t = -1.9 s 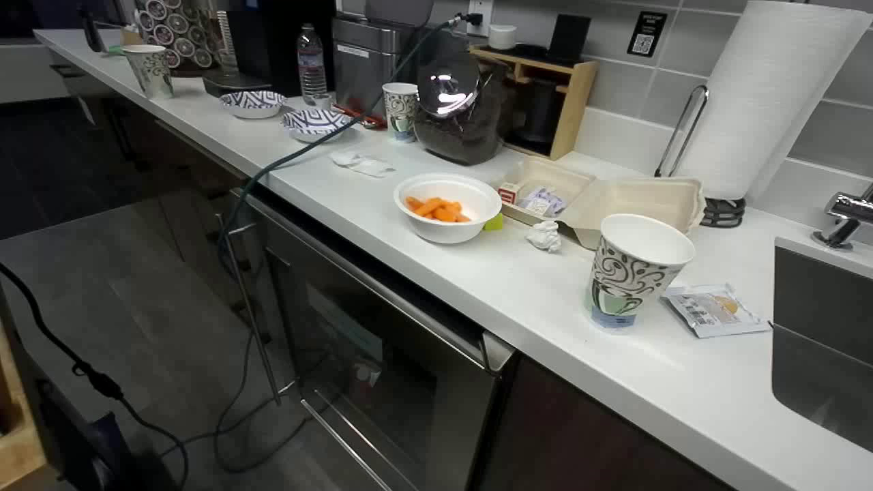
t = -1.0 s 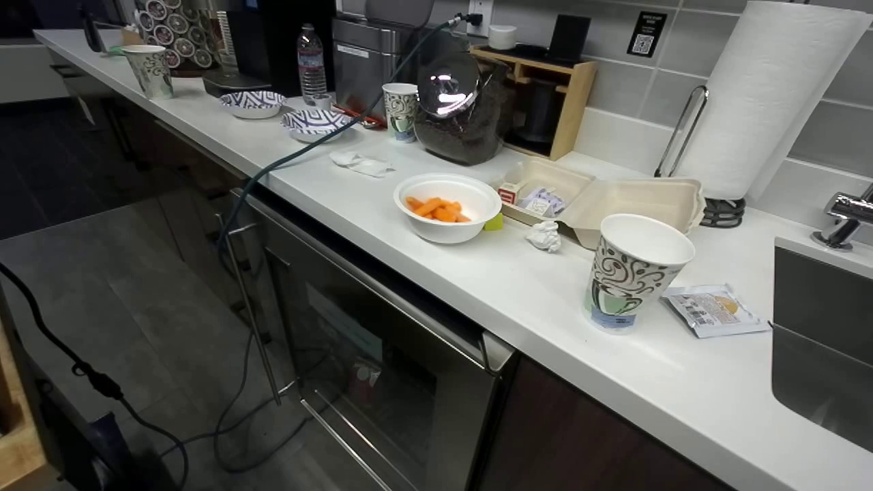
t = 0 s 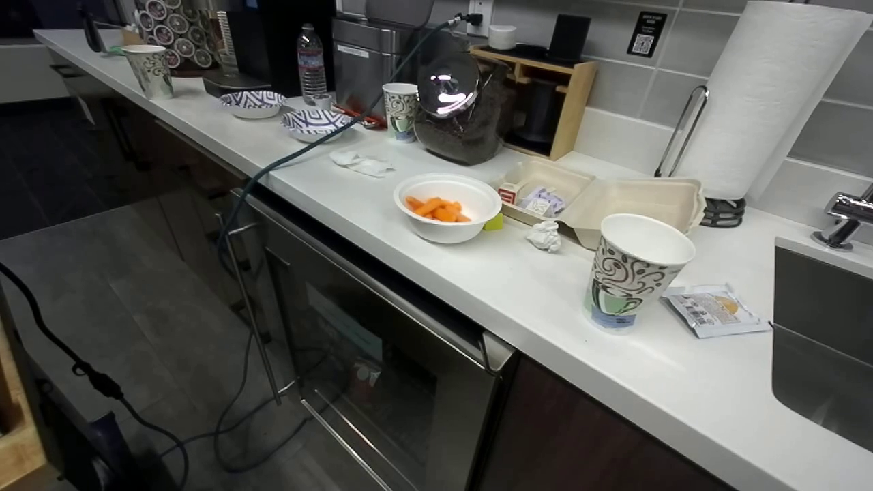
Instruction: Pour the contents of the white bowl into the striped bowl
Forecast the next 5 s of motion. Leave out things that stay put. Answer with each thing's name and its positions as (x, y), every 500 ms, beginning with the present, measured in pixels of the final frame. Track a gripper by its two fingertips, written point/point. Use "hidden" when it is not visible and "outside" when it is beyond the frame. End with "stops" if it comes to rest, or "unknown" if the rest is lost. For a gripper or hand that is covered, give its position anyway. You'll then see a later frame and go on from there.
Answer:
gripper: outside outside (68, 42)/(119, 24) (71, 46)/(124, 27) (146, 161)/(220, 118) (282, 227)/(350, 168) (297, 219)/(361, 161) (363, 172)/(406, 108) (383, 214)/(408, 152) (408, 229)/(427, 169) (422, 222)/(432, 185)

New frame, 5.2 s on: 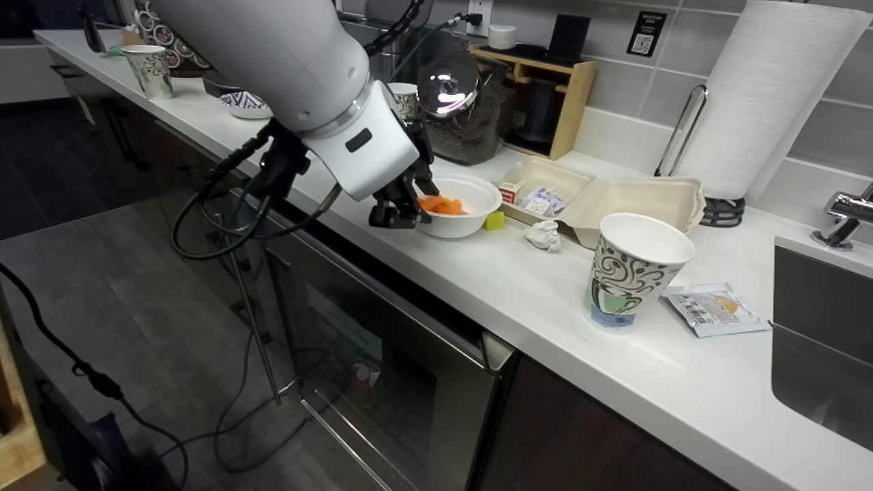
white bowl: (449, 205) (449, 193) (409, 83) (348, 13) (344, 22) (330, 30) (343, 35) (348, 40) (338, 54) (327, 68) (320, 75)
gripper: (424, 223)/(431, 195) (428, 212)/(429, 208) (402, 94)/(402, 90) (344, 17)/(344, 13) (354, 30)/(353, 27) (334, 28)/(333, 26) (357, 29)/(356, 27) (353, 32)/(352, 31) (325, 43)/(323, 42) (329, 55)/(327, 55) (333, 48)/(331, 49)

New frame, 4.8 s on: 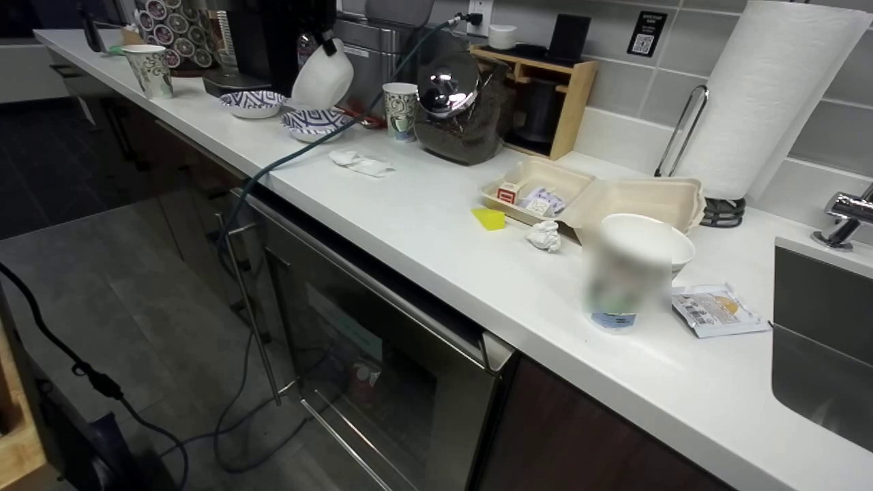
white bowl: (321, 76) (320, 73) (320, 69) (319, 67) (324, 64) (327, 54) (338, 50) (337, 40) (336, 37) (320, 59) (300, 80)
gripper: (332, 54)/(330, 55) (330, 41)/(328, 42) (329, 38)/(327, 39) (331, 37)/(328, 38) (333, 32)/(331, 34) (329, 17)/(327, 19) (338, 14)/(336, 17) (338, 2)/(336, 5) (335, 0)/(333, 3) (325, 21)/(323, 23) (302, 58)/(300, 60)

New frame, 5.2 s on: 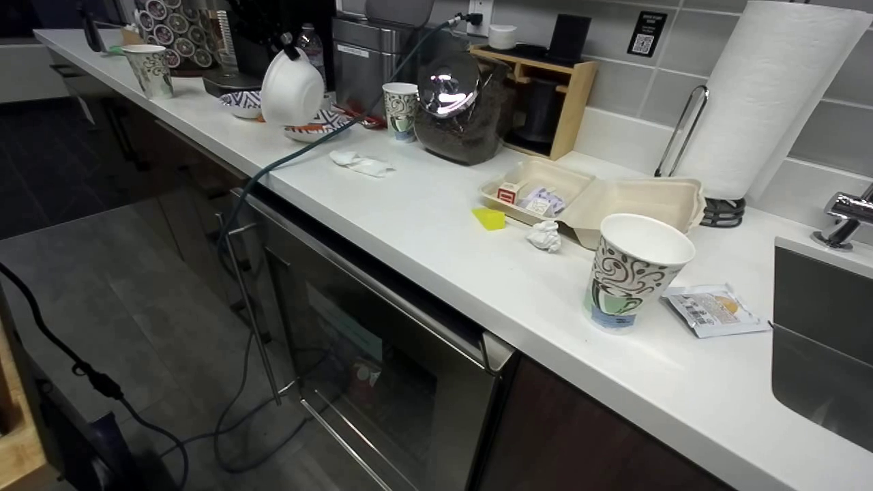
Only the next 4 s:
white bowl: (292, 87) (311, 119) (317, 167) (332, 171) (366, 122) (368, 136) (363, 159) stops
gripper: (297, 58)/(295, 60) (319, 100)/(318, 101) (317, 174)/(316, 173) (318, 180)/(319, 177) (343, 126)/(344, 123) (345, 133)/(347, 130) (335, 189)/(340, 177) (339, 147)/(339, 121) (313, 159)/(306, 145)

